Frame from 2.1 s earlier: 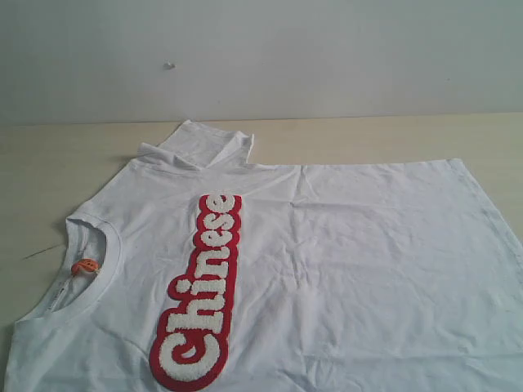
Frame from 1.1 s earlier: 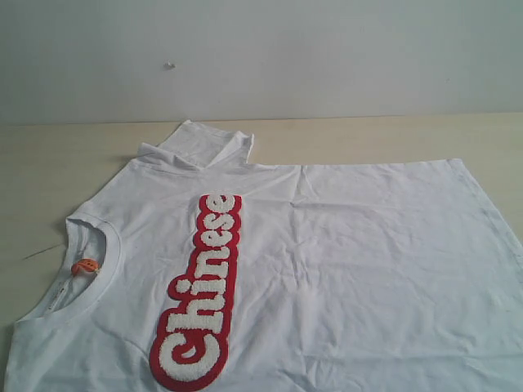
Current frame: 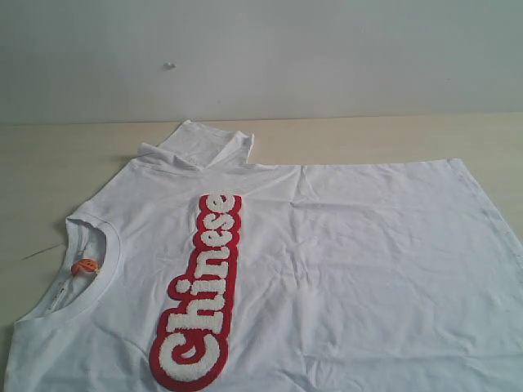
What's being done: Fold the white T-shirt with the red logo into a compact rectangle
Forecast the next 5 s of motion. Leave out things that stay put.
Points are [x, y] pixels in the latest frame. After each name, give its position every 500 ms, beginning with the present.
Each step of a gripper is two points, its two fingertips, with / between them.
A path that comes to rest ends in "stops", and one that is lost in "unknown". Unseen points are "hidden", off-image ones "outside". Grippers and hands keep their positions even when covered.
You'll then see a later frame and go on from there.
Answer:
robot's left gripper: outside outside outside outside outside outside outside outside [84, 78]/[84, 79] [119, 148]/[119, 148] [102, 143]/[103, 144]
robot's right gripper: outside outside outside outside outside outside outside [444, 14]/[444, 13] [413, 78]/[414, 78] stops

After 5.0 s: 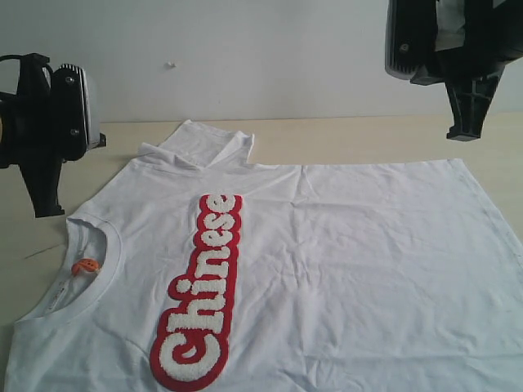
robot's left gripper: [102, 143]/[103, 144] [106, 128]/[107, 129] [97, 97]/[97, 98] [62, 146]/[62, 147] [91, 196]/[91, 196] [112, 220]/[112, 221] [113, 229]/[113, 229] [114, 234]/[114, 234] [110, 212]/[97, 267] [102, 224]/[84, 285] [101, 227]/[80, 289]
robot's right gripper: [414, 81]/[414, 81] [413, 82]/[413, 81] [413, 82]/[413, 81] [413, 82]/[413, 81] [413, 82]/[413, 81] [373, 79]/[374, 79] [376, 84]/[377, 84] [430, 220]/[430, 219] [429, 258]/[419, 194] [436, 262]/[416, 193] [490, 283]/[468, 218]

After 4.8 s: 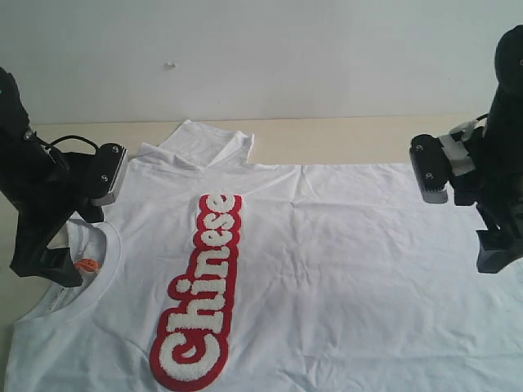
white T-shirt with red logo: [276, 279] [276, 279] [276, 279] [278, 279] [279, 279] [280, 278] [281, 278] [279, 279] [255, 226] [252, 186] [252, 211]
robot's left gripper: [99, 225]/[79, 286] [102, 233]/[81, 294] [103, 232]/[80, 293] [103, 232]/[80, 293] [105, 243]/[82, 303] [111, 245]/[92, 304] [105, 256]/[82, 313] [89, 274]/[87, 277] [46, 158]/[46, 162] [25, 104]/[26, 109] outside
robot's right gripper: [482, 274]/[460, 208] [496, 309]/[461, 242] outside/[500, 244] [512, 316]/[486, 251] [493, 282]/[486, 263] [490, 274]/[489, 271] [490, 274]/[489, 271] [490, 271]/[489, 268] outside outside outside

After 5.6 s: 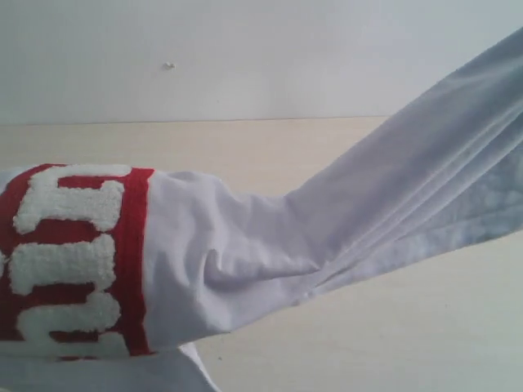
white T-shirt with red logo: [253, 240] [242, 261] [230, 283] [227, 267] [223, 251] [221, 238] stops
robot's left gripper: outside outside [48, 179]/[50, 183] [57, 167]/[59, 170] [63, 144]/[66, 146] [31, 116]/[90, 150] outside/[56, 128] [27, 168]/[42, 172] [62, 265]/[63, 265] [32, 305]/[59, 291] [46, 318]/[80, 295]
robot's right gripper: outside outside [474, 216]/[474, 213] [452, 182]/[453, 179] [451, 192]/[462, 167] [436, 208]/[460, 167] [431, 215]/[456, 176] [414, 214]/[415, 213] [375, 226]/[375, 226] [368, 227]/[368, 227] [366, 227]/[366, 227]

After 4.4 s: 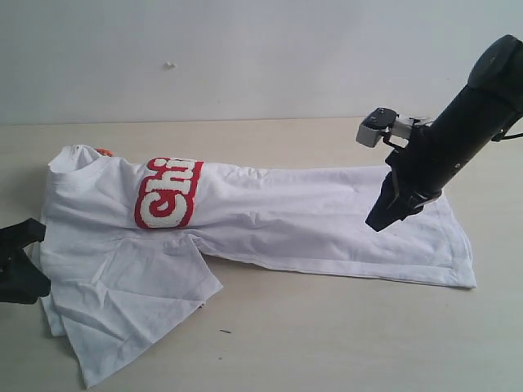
white T-shirt with red logo: [221, 238] [221, 238] [226, 238] [243, 233] [258, 212] [258, 215] [258, 215] [258, 214] [257, 213] [257, 212] [265, 213]
robot's left gripper: [40, 298]/[52, 291] [40, 315]/[77, 291] [86, 325]/[103, 308] [122, 282]/[123, 280] [105, 170]/[107, 159] [109, 162]/[114, 131] [111, 242]/[112, 242] [134, 206]/[134, 205] [121, 162]/[121, 162] [16, 192]/[63, 161] [48, 228]/[86, 201]
robot's right gripper: [369, 227]/[369, 227] [366, 227]/[366, 227] [364, 226]/[364, 226] [361, 225]/[361, 225] [360, 225]/[360, 225] [359, 227]/[360, 226] stops

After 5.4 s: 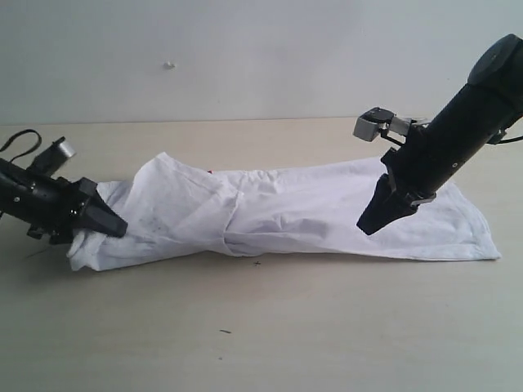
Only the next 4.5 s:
white T-shirt with red logo: [279, 213] [254, 215] [275, 221] [309, 233] [315, 237] stops
robot's left gripper: [107, 244]/[127, 232] [35, 192]/[40, 187] [215, 138]/[220, 132] [353, 210]/[388, 204] [332, 201]/[383, 190] [254, 258]/[303, 262] [255, 260]/[304, 263] [251, 261]/[300, 261] stops
robot's right gripper: [359, 231]/[359, 230] [392, 214]/[392, 214] [393, 211]/[393, 211] [396, 189]/[396, 189] [396, 189]/[397, 189] [358, 183]/[359, 183] [415, 226]/[415, 226] [364, 179]/[364, 179] [381, 271]/[381, 271] [388, 214]/[388, 214]

